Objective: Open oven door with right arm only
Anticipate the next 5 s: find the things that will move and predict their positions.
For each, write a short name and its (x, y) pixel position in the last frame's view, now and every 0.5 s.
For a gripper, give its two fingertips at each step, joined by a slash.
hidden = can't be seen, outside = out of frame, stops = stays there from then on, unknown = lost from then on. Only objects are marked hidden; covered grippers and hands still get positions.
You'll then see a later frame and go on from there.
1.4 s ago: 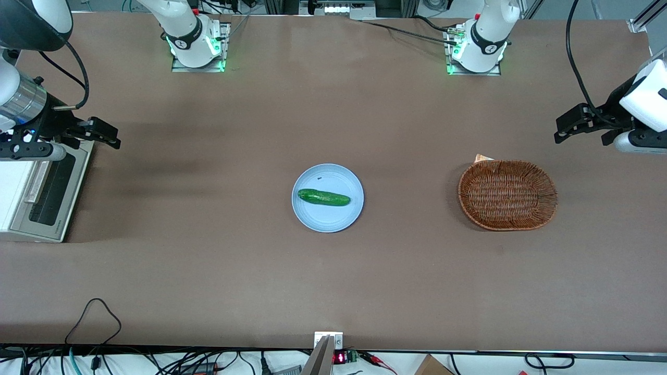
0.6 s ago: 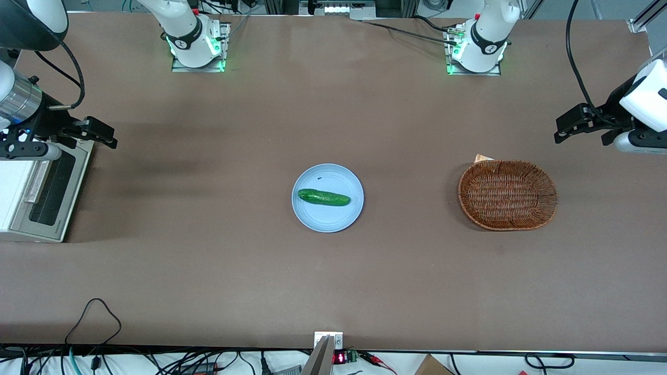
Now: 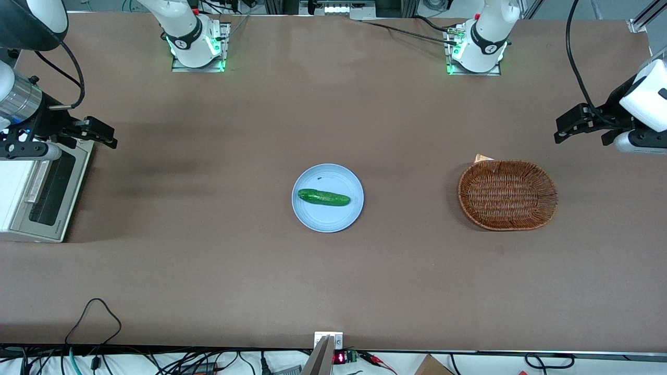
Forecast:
gripper: (76, 145)/(113, 145) (77, 144)/(114, 143) (76, 145)/(113, 145) (89, 147)/(102, 148) (95, 141)/(99, 141) (76, 140)/(79, 140) (50, 153)/(53, 153) (40, 165)/(41, 165) (38, 171)/(39, 172) stops

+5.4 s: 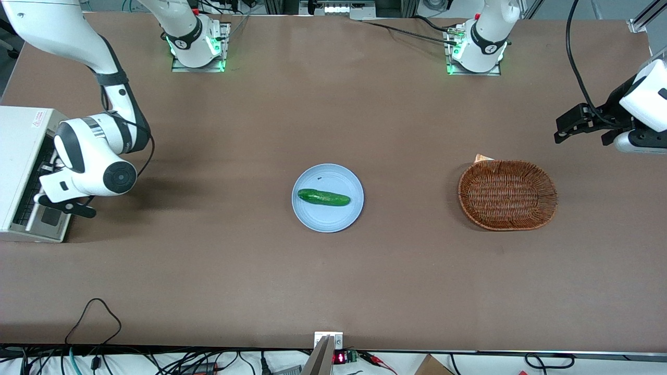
oven door with glass window: (58, 193) (72, 194) (85, 195) (91, 195) (95, 196) stops
gripper: (57, 177)/(57, 177) (92, 185)/(93, 185) (109, 190)/(110, 190) (116, 192)/(116, 192) (123, 191)/(123, 191) (127, 190)/(128, 191) (134, 189)/(134, 189) (149, 189)/(152, 190) (139, 171)/(165, 177) (123, 159)/(155, 168) (98, 157)/(132, 165)

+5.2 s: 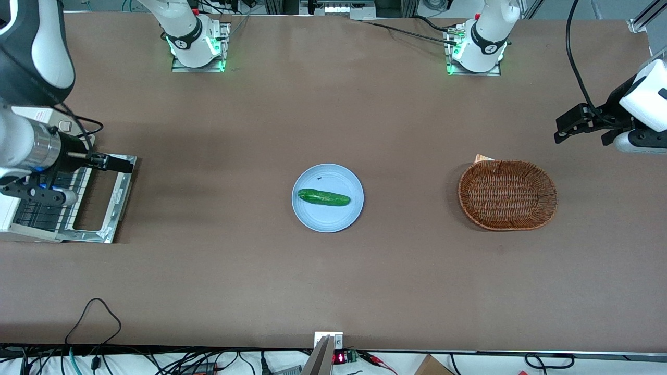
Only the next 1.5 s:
gripper: (96, 161)/(130, 168) (88, 150)/(125, 148) (90, 148)/(126, 146) (84, 148)/(120, 146)

